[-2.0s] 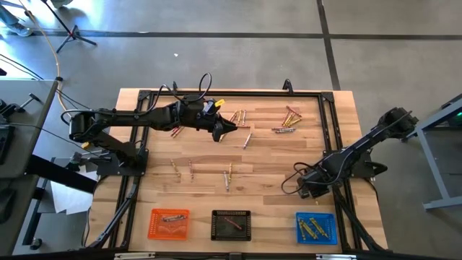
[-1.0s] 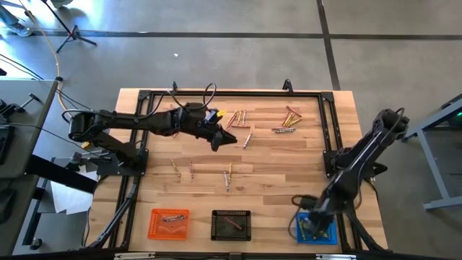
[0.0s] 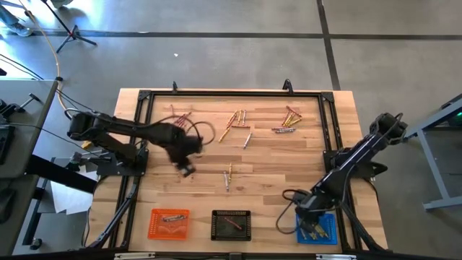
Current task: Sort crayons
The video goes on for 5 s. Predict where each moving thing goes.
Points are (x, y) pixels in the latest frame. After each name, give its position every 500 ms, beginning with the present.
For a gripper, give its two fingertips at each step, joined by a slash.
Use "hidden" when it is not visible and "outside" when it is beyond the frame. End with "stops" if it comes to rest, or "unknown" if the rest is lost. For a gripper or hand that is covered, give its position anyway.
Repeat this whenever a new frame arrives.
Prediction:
red crayon: hidden (191, 170) hidden (191, 170) hidden hidden hidden (220, 193) (227, 219) (230, 225) (230, 226)
robot's left gripper: (180, 163)/(183, 166) (171, 155)/(175, 158) (190, 163)/(194, 165) (189, 163)/(193, 164) (190, 167)/(194, 168) (189, 168)/(189, 169) (210, 175)/(210, 175) (222, 189)/(222, 189) (227, 223)/(226, 223) (227, 225)/(226, 228) (230, 219)/(230, 224)
robot's right gripper: (310, 222)/(312, 219) (297, 201)/(300, 198) (286, 182)/(288, 179) (283, 175)/(286, 172) (283, 173)/(285, 171) (282, 174)/(285, 171) (281, 174)/(284, 171) (264, 173)/(266, 171) (255, 177)/(257, 174) (256, 184)/(258, 181) (260, 188)/(262, 185)

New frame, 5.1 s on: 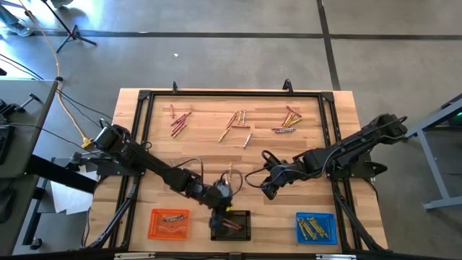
gray crayon: (226, 181) (226, 181) (226, 181) (226, 181) (222, 181) (215, 182) (190, 209) hidden hidden (170, 235) (170, 235)
robot's left gripper: (235, 208)/(235, 213) (224, 172)/(227, 174) (224, 170)/(228, 171) (225, 177)/(229, 178) (219, 178)/(221, 178) (220, 175)/(220, 175) (194, 206)/(194, 206) (163, 218)/(164, 219) (165, 216)/(168, 221) (182, 197)/(180, 202) (178, 175)/(176, 179)
robot's right gripper: (261, 185)/(264, 182) (278, 174)/(280, 171) (279, 167)/(281, 163) (277, 164)/(279, 161) (277, 164)/(280, 161) (278, 165)/(280, 161) (275, 165)/(278, 162) stops

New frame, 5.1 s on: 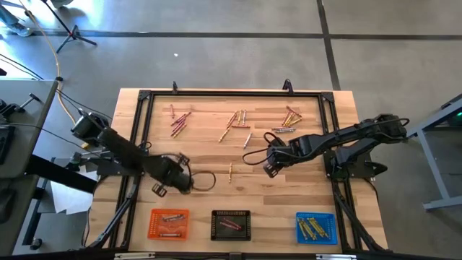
yellow crayon: hidden hidden hidden hidden hidden (207, 159) (219, 155) (219, 158) (218, 160) (218, 158) (225, 161)
robot's left gripper: (177, 174)/(175, 176) (178, 168)/(177, 171) (179, 169)/(177, 172) (178, 170)/(176, 172) (181, 170)/(181, 171) (212, 158)/(212, 158) (225, 152)/(225, 152) (221, 156)/(221, 156) (219, 156)/(219, 156) (219, 154)/(219, 154) (226, 159)/(226, 159)
robot's right gripper: (272, 163)/(275, 161) (272, 157)/(275, 154) (272, 156)/(275, 153) (272, 156)/(275, 153) (272, 158)/(275, 156) (255, 164)/(257, 162) (239, 165)/(241, 163) (231, 176)/(232, 173) (228, 165)/(230, 162) (226, 164)/(229, 159) (222, 164)/(226, 157)

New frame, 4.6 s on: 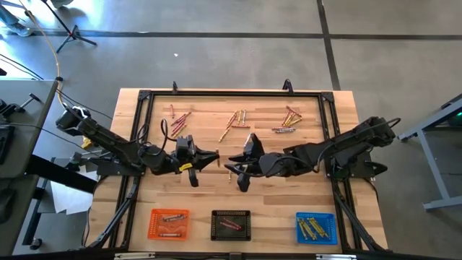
yellow crayon: (218, 158) (227, 162) (228, 165) hidden hidden hidden hidden hidden hidden (305, 222) (305, 222)
robot's left gripper: (219, 155)/(219, 155) (228, 159)/(228, 159) (233, 162)/(233, 162) (233, 157)/(234, 162) (233, 157)/(234, 163) (232, 161)/(234, 166) (216, 168)/(219, 171) (220, 176)/(222, 178) (225, 168)/(228, 170) (231, 165)/(234, 167) (229, 166)/(233, 169)
robot's right gripper: (226, 164)/(229, 158) (221, 166)/(225, 159) (221, 165)/(222, 163) (248, 160)/(248, 160) (300, 225)/(300, 225) (315, 230)/(319, 227) (311, 226)/(315, 222) (295, 208)/(298, 203) (290, 203)/(293, 198) (301, 195)/(303, 190) (310, 188)/(311, 183)

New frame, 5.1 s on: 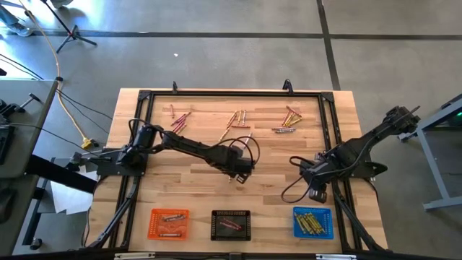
yellow crayon: (230, 173) (230, 173) hidden hidden hidden (272, 159) (275, 160) (275, 157) (276, 155) hidden hidden
robot's left gripper: (230, 166)/(233, 169) (230, 168)/(233, 170) (231, 172)/(231, 172) (256, 154)/(256, 154) (273, 146)/(273, 146) (272, 159)/(272, 159) (278, 160)/(278, 160) (279, 159)/(279, 159) (279, 154)/(279, 154) (272, 156)/(275, 159) (264, 163)/(267, 167)
robot's right gripper: (311, 188)/(312, 182) (314, 185)/(315, 179) (313, 183)/(314, 178) (287, 165)/(291, 160) (269, 166)/(271, 161) (279, 184)/(280, 180) (277, 175)/(278, 171) (273, 164)/(276, 158) (270, 157)/(271, 154) (289, 150)/(289, 150) (314, 209)/(315, 209)

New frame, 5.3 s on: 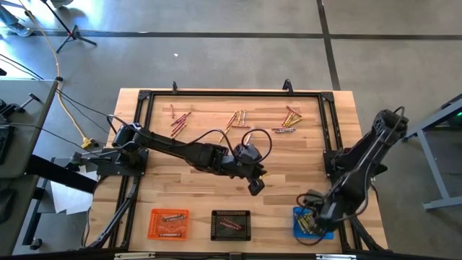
robot's left gripper: (264, 167)/(267, 171) (264, 168)/(266, 173) (266, 163)/(269, 167) (268, 146)/(270, 150) (250, 137)/(253, 139) (231, 129)/(233, 133) (219, 107)/(221, 111) (211, 110)/(213, 113) (221, 122)/(223, 125) (224, 129)/(226, 132) (224, 134)/(226, 137)
robot's right gripper: (317, 222)/(318, 221) (315, 227)/(318, 223) (316, 223)/(319, 218) (299, 180)/(302, 175) (283, 148)/(285, 144) (267, 135)/(269, 131) (267, 138)/(271, 136) (253, 132)/(257, 131) (257, 136)/(261, 135) (262, 142)/(266, 140) (263, 144)/(267, 142)

